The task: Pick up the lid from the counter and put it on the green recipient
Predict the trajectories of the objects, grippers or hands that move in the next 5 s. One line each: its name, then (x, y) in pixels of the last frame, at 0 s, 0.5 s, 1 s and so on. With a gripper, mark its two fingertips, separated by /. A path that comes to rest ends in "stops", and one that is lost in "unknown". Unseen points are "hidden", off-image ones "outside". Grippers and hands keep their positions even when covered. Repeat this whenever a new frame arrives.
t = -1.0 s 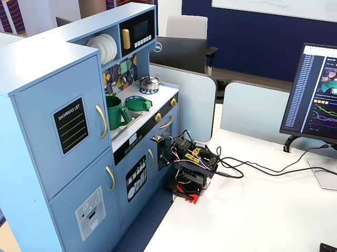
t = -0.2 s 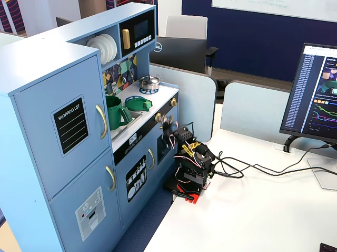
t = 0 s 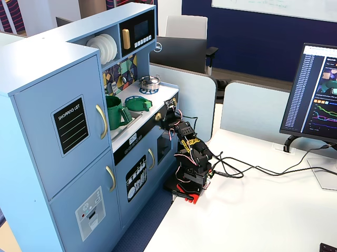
green lid: (138, 104) (138, 104) (137, 102) (134, 95) (132, 89) (120, 92) (113, 94) (112, 98) (112, 100) stops
black robot gripper: (156, 123)/(157, 125) (144, 108)/(145, 110) (142, 104)/(143, 106) (140, 97)/(140, 99) (137, 90)/(138, 92) (125, 92)/(126, 94) (118, 93)/(119, 96) (118, 96)/(118, 99) (124, 110)/(126, 115) (134, 131)/(140, 137) (143, 152)/(154, 160)

